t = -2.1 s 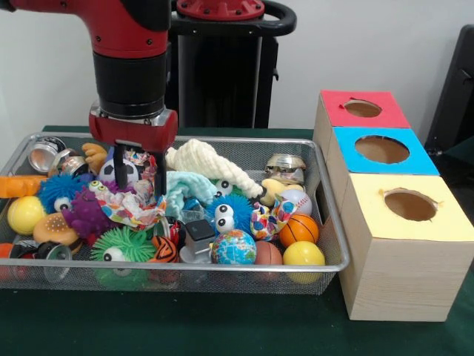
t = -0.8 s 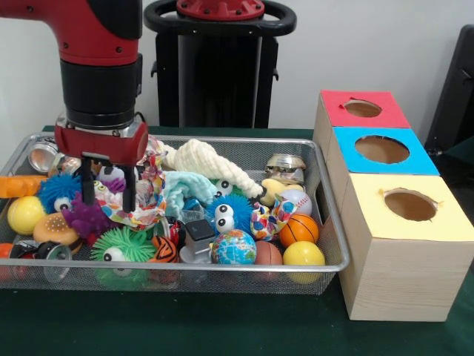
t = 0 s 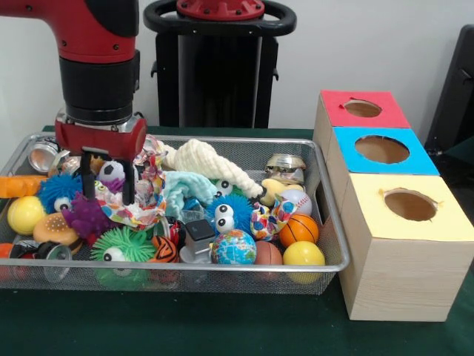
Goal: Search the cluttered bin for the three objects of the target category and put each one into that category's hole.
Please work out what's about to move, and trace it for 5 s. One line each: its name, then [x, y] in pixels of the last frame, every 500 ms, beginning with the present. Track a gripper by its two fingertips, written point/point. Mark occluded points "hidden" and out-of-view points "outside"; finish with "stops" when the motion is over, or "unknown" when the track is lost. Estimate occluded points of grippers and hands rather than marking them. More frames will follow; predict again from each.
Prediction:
purple spiky toy: [96, 208] [96, 208] [96, 208] [97, 208] [101, 209] [100, 211] [95, 213] [101, 204] [135, 175] [184, 162] [226, 163]
multicoloured spiky caterpillar toy: hidden hidden hidden hidden hidden hidden hidden hidden [139, 203] [159, 184] [186, 174]
crumpled polka-dot paper: [135, 202] [135, 202] [135, 202] [135, 202] [137, 202] [136, 203] [134, 204] [145, 206] [177, 214] [201, 205] [228, 204]
mint green cloth: [185, 191] [185, 191] [185, 191] [185, 191] [185, 191] [185, 191] [185, 191] [187, 191] [185, 194] [174, 205] [167, 208]
gripper: [121, 202]/[92, 197] [129, 187]/[102, 183] [117, 174]/[91, 170] [105, 180]/[79, 176] [121, 208]/[96, 206] [123, 219]/[97, 217] [112, 223]/[99, 222] [108, 204]/[108, 204] [136, 161]/[136, 161] [187, 151]/[187, 151] [230, 163]/[230, 163]

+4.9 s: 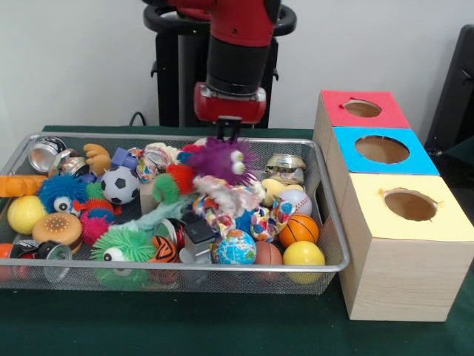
purple spiky toy: [220, 161] [251, 170] [265, 172] [261, 175] [262, 177] [263, 177] [263, 177] [263, 177] [262, 180] [260, 185] [259, 188]
crushed clear plastic bottle with blue label: [193, 212] [195, 212] [198, 211] [195, 212] [194, 212] [194, 212] [194, 212] [194, 212] [189, 213] [185, 213] [183, 213]
multicoloured spiky caterpillar toy: [180, 174] [211, 174] [225, 170] [219, 175] [217, 177] [218, 177] [218, 177] [218, 177] [214, 181] stops
crumpled polka-dot paper: [224, 202] [241, 210] [252, 210] [251, 211] [250, 212] [250, 212] [250, 212] [250, 212] [241, 213] [227, 218] [220, 225]
mint green cloth: [167, 209] [165, 204] [164, 202] [161, 202] [160, 202] [160, 202] [160, 202] [160, 202] [158, 202] [156, 202] [155, 203]
cream knitted cloth: [211, 163] [206, 158] [205, 156] stops
crushed red and black can: [170, 232] [170, 232] [166, 235] [164, 235] [163, 234] [163, 234] [163, 234] [163, 234] [158, 234] [155, 234] [153, 234]
gripper: [224, 160]/[224, 160] [249, 168]/[249, 168] [255, 165]/[255, 165] [253, 164]/[247, 163] [250, 158]/[226, 155] [251, 137]/[224, 135] [255, 146]/[227, 145] [257, 182]/[230, 182] [235, 197]/[208, 196] [206, 202]/[178, 199] [196, 212]/[167, 209]

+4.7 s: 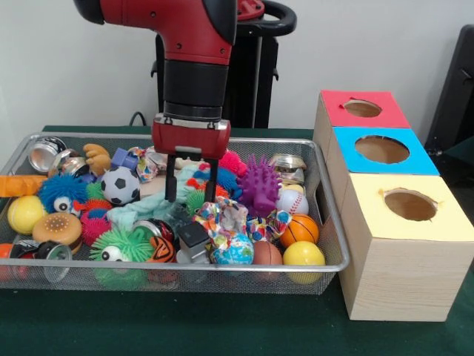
crushed clear plastic bottle with blue label: [184, 213] [182, 214] [178, 215] [170, 214] [164, 212] [164, 212] [164, 213] [163, 212] [167, 198] [185, 172] [204, 170]
multicoloured spiky caterpillar toy: [215, 183] [215, 185] [214, 184] [211, 182] [206, 179] [205, 180] [204, 182] [202, 185] [205, 174] [224, 157] [242, 159]
crumpled polka-dot paper: [221, 220] [218, 228] [208, 226] [193, 217] [180, 217] [179, 218] [176, 220] [165, 220] [164, 210] [181, 197] [181, 210]
mint green cloth: [156, 202] [154, 204] [147, 205] [137, 203] [133, 202] [133, 202] [133, 203] [130, 203] [132, 198] [139, 197] [152, 189]
cream knitted cloth: [201, 158] [201, 158] [205, 156] [208, 155] [209, 154] stops
crushed red and black can: [154, 234] [153, 234] [143, 228] [131, 216] [133, 218] [133, 218] [134, 218] [133, 217] [134, 218] [139, 229] [139, 231]
grey and black plastic toy: [193, 250] [190, 251] [184, 249] [181, 247] stops
gripper: [200, 205]/[172, 202] [193, 220]/[164, 217] [186, 236]/[159, 232] [173, 218]/[149, 212] [165, 212]/[141, 206] [164, 214]/[141, 207] [164, 219]/[141, 212] [154, 216]/[151, 215] [156, 199]/[152, 198] [169, 175]/[166, 173] [188, 170]/[184, 169]

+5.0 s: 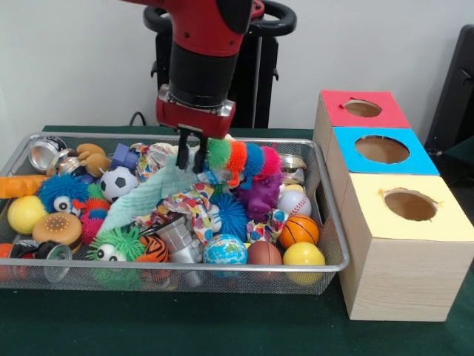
crushed clear plastic bottle with blue label: [204, 170] [212, 164] [161, 136] [130, 106] [156, 112] [176, 125] [167, 125] [177, 119] [207, 107] [230, 96] [225, 95]
multicoloured spiky caterpillar toy: [242, 159] [251, 165] [182, 168] [155, 140] [182, 145] [198, 159] [182, 161] [193, 156] [223, 143] [248, 131] [241, 130]
crumpled polka-dot paper: [181, 210] [180, 208] [172, 208] stops
mint green cloth: [152, 189] [154, 188] [167, 183] stops
gripper: [189, 170]/[185, 169] [194, 161]/[190, 160] [135, 134]/[131, 133] [103, 99]/[98, 97] [138, 111]/[134, 109] [153, 123]/[149, 121] [140, 123]/[136, 121] [152, 119]/[148, 117] [184, 107]/[180, 105] [207, 96]/[202, 94] [202, 95]/[198, 93]

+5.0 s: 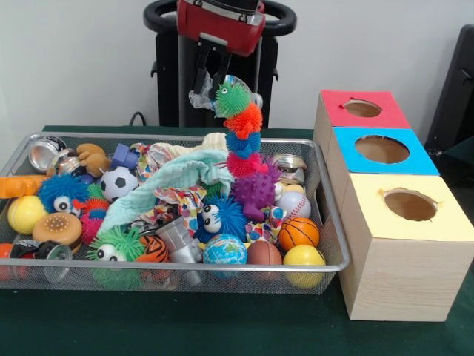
crushed clear plastic bottle with blue label: [225, 95] [225, 93] [223, 91] [220, 92] [199, 94] [180, 96] [177, 114] [139, 156] [110, 191] stops
multicoloured spiky caterpillar toy: [241, 130] [241, 128] [239, 127] [236, 128] [213, 130] [191, 133] [190, 150] [197, 175] [203, 179] stops
crumpled polka-dot paper: [174, 208] [174, 208] [174, 208] [174, 208] [174, 208] [174, 208] [174, 209] [173, 216] stops
gripper: [202, 95]/[198, 94] [202, 92]/[198, 91] [200, 91]/[196, 89] [196, 92]/[192, 90] [171, 94]/[167, 92] [154, 96]/[150, 94] [154, 114]/[150, 112] [166, 136]/[139, 126] [168, 151]/[141, 143] [142, 149]/[115, 140] [101, 152]/[74, 142]

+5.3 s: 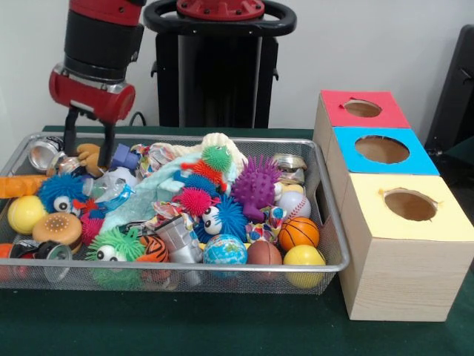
crushed clear plastic bottle with blue label: [110, 191] [110, 191] [110, 191] [110, 192] [102, 199] [95, 198] [93, 202] [90, 205] [102, 191] [127, 162] [179, 122]
gripper: [93, 164]/[67, 155] [113, 182]/[90, 173] [142, 189]/[119, 179] [144, 197]/[123, 186] [123, 199]/[104, 185] [109, 202]/[92, 187] [108, 211]/[92, 195] [102, 213]/[90, 201] [103, 203]/[100, 201] [133, 156]/[130, 154] [191, 109]/[188, 107]

